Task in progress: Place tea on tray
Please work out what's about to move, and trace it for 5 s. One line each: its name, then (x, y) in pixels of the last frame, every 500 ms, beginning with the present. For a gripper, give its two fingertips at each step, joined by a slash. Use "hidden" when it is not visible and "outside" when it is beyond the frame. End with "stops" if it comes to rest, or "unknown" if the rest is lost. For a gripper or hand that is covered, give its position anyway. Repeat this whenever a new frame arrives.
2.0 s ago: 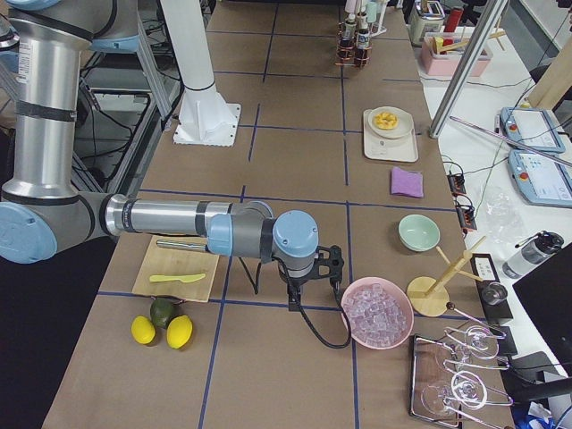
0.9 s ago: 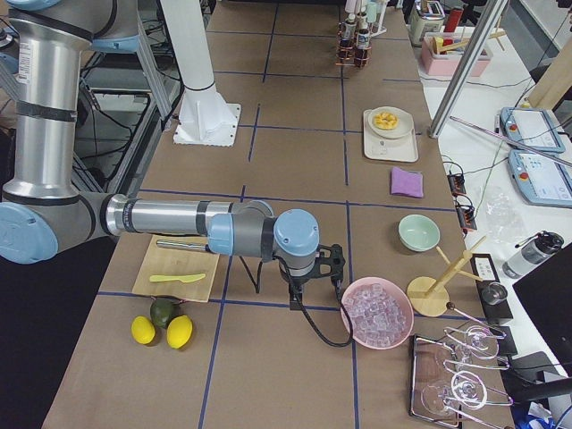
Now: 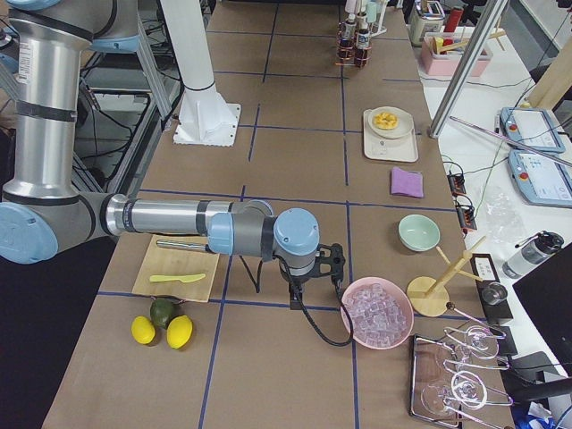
robot's left gripper: outside outside outside/(323, 3) (332, 0)/(331, 6) (342, 3)/(341, 10) (348, 8)/(347, 17) (351, 13)/(350, 21) (351, 16)/(351, 23) stops
robot's right gripper: (297, 268)/(297, 301) (298, 266)/(299, 299) (302, 264)/(302, 297) (305, 261)/(306, 294) stops

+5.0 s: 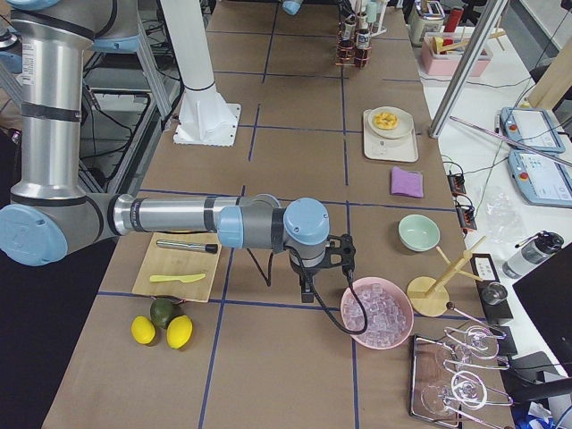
dark tea bottle with white cap: (347, 37) (347, 31) (348, 25) (346, 18) (341, 8) (337, 16) (333, 30) (326, 55) (323, 81) (321, 96) (319, 103)
robot's left gripper: (353, 20)/(353, 23) (352, 18)/(352, 21) (354, 11)/(354, 14) outside outside outside (343, 6)/(342, 8) (334, 33)/(334, 36) (332, 60)/(332, 64) (330, 79)/(330, 83) (326, 85)/(326, 90)
robot's right gripper: (306, 262)/(308, 294) (306, 262)/(307, 294) (306, 262)/(307, 294) (306, 261)/(307, 294) (306, 262)/(307, 295) (306, 260)/(307, 293) (308, 257)/(309, 290) (315, 253)/(316, 285) stops

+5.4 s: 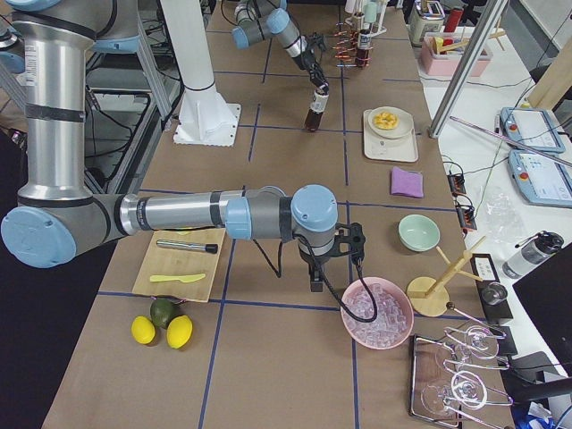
robot's left gripper: (325, 88)/(325, 92) (324, 85)/(324, 93) (321, 70)/(321, 79) (326, 50)/(325, 60) (326, 33)/(324, 44) (322, 17)/(319, 29) (318, 0)/(314, 12) outside/(311, 7) stops
robot's right gripper: (316, 251)/(317, 284) (317, 250)/(318, 283) (319, 247)/(320, 279) (333, 216)/(336, 247) (347, 152)/(350, 178) (338, 116)/(338, 137) (321, 90)/(319, 108) (316, 78)/(314, 93) (316, 83)/(314, 95) (316, 87)/(315, 97) (317, 89)/(316, 98)

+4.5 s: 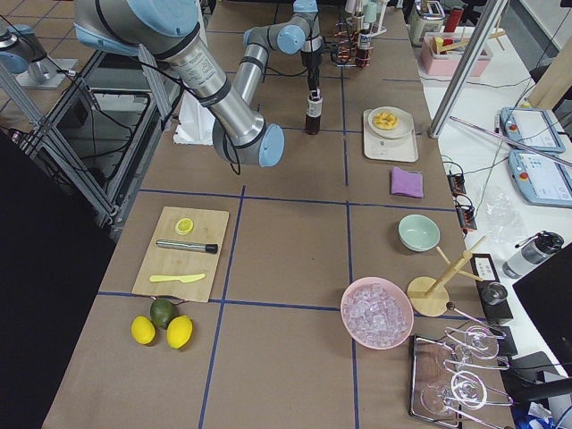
dark tea bottle with white cap: (313, 112) (313, 112) (313, 112) (316, 110) (323, 106) (339, 108) (366, 116) (388, 124) (390, 128) (391, 133) (393, 133)
robot's left gripper: outside/(313, 5) outside/(313, 5) outside/(313, 4) outside/(313, 4) outside/(313, 4) outside/(313, 3) outside outside outside stops
robot's right gripper: (316, 87)/(315, 97) (317, 89)/(316, 98) (317, 91)/(316, 99) (316, 91)/(315, 99) (319, 88)/(319, 93) (343, 84)/(342, 89) (373, 93)/(373, 98) (392, 102)/(393, 107) (398, 107)/(398, 112) (396, 111)/(396, 116) (395, 110)/(396, 119)

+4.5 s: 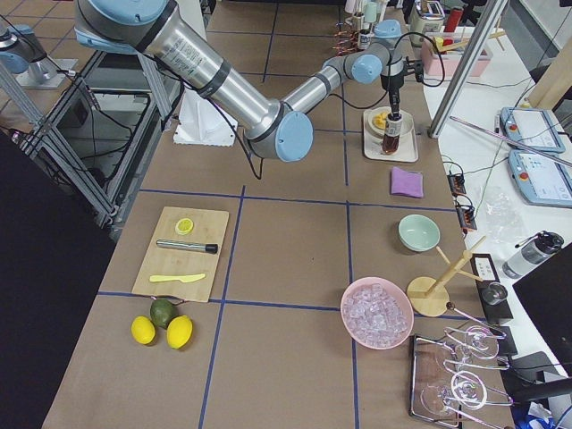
robot's right gripper: (395, 111)/(396, 117) (395, 109)/(396, 119) (395, 94)/(396, 111) (368, 90)/(369, 108) (342, 124)/(347, 143) (333, 169)/(341, 192) (316, 239)/(324, 269) (305, 278)/(311, 311) (301, 288)/(306, 322) (306, 282)/(308, 315) (308, 281)/(310, 315)

